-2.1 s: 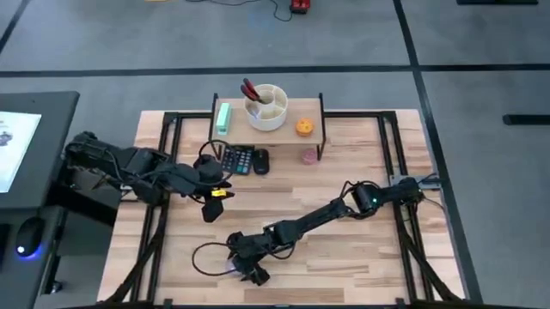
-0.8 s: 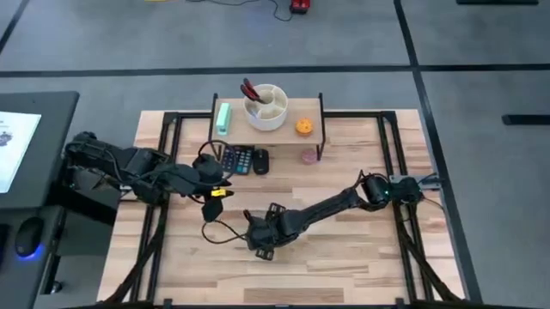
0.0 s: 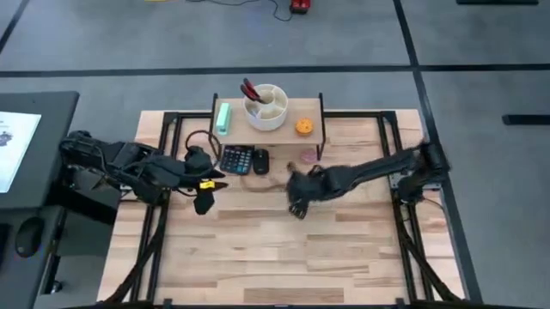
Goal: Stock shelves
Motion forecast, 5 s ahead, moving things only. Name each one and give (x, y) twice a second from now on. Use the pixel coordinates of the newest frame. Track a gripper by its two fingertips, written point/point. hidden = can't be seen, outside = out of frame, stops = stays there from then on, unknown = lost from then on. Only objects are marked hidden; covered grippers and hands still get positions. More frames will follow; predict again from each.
left gripper: (229, 185)/(226, 175) (225, 176)/(222, 167) (222, 168)/(219, 159) stops
right gripper: (296, 191)/(298, 178) (294, 179)/(301, 169) (292, 167)/(303, 160) (293, 166)/(305, 159) (293, 167)/(307, 163) (286, 160)/(300, 158) (284, 160)/(300, 158) (276, 150)/(290, 147) (266, 135)/(273, 129) (256, 120)/(259, 111) (253, 110)/(258, 97)

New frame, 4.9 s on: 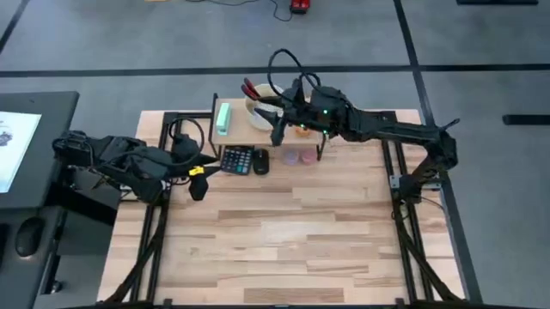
red-handled scissors: (253, 94) (253, 94) (253, 94) (253, 93) (253, 93) (254, 93) (254, 91) (253, 81) (256, 75) (287, 120) (305, 164)
right gripper: (253, 109)/(257, 99) (251, 112)/(260, 92) (242, 110)/(255, 90) (241, 102)/(255, 86) (244, 97)/(255, 85) (248, 93)/(253, 87) (250, 92)/(253, 87) (249, 81)/(252, 76) (254, 78)/(258, 73) (285, 122)/(288, 117) (302, 164)/(306, 159)

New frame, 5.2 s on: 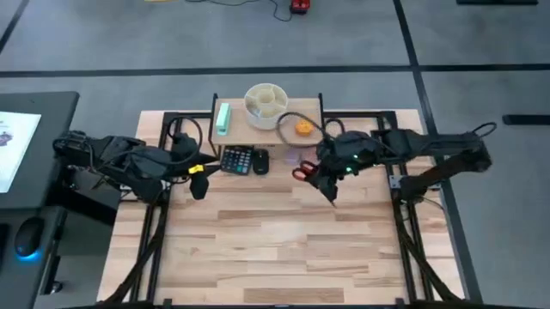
red-handled scissors: (313, 181) (324, 200) (338, 210) (349, 217) stops
right gripper: (308, 180)/(313, 175) (321, 197)/(326, 194) (335, 206)/(340, 203) (346, 211)/(352, 209) (346, 213)/(353, 209) (340, 209)/(349, 200) (320, 177)/(326, 166) (299, 146)/(303, 131) (283, 130)/(286, 116) (270, 125)/(273, 114) (258, 120)/(260, 112)

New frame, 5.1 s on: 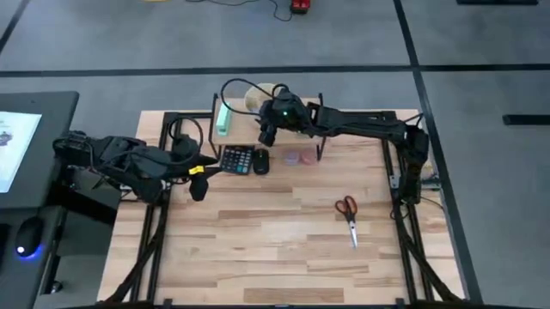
light blue pen: (256, 112) (256, 113) (255, 113) (254, 109) (252, 102) (295, 127) (342, 201) (349, 250) (340, 270) (331, 291) (327, 299)
white round organizer: (266, 106) (259, 105) (253, 103) stops
right gripper: (255, 119)/(258, 112) (255, 118)/(257, 112) (255, 116)/(257, 112) (258, 111)/(260, 107) (263, 104)/(265, 99) (304, 126)/(303, 122) (344, 192)/(340, 191) (353, 215)/(348, 213) (352, 197)/(346, 192) (351, 179)/(344, 171) (348, 196)/(340, 188)

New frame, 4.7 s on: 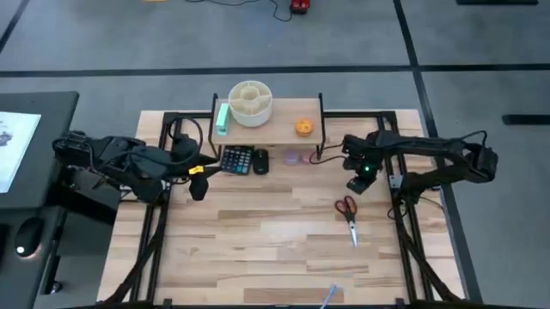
light blue pen: (327, 299) (327, 299) (327, 299) (327, 299) (329, 298) (330, 298) (326, 261) (323, 234) (325, 229) (328, 232) (336, 231)
right gripper: (351, 172)/(344, 163) (347, 212)/(338, 204) (343, 252)/(333, 245) (339, 293)/(327, 287) (338, 293)/(330, 288) (337, 293)/(332, 289) (334, 257)/(329, 254) (331, 230)/(327, 227) (334, 224)/(330, 220) (334, 229)/(329, 226) (335, 223)/(328, 221)

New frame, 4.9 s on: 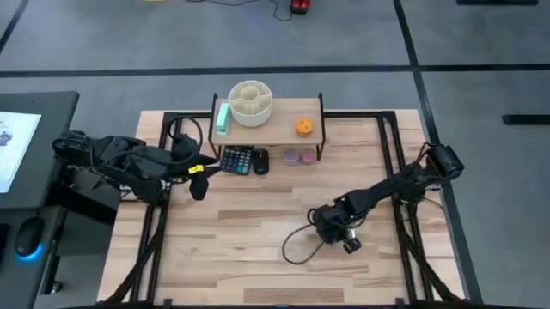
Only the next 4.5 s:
orange round toy: (304, 127) (304, 127) (304, 127) (304, 127) (303, 127) (301, 128) (297, 127) (289, 170) (305, 231) (339, 259)
right gripper: (340, 227)/(333, 226) (316, 204)/(309, 202) (299, 167)/(298, 159) (297, 135)/(301, 117) (297, 137)/(302, 118) (297, 136)/(301, 120) (294, 135)/(298, 119) (289, 178)/(290, 162) (307, 239)/(303, 224) (342, 266)/(335, 252)

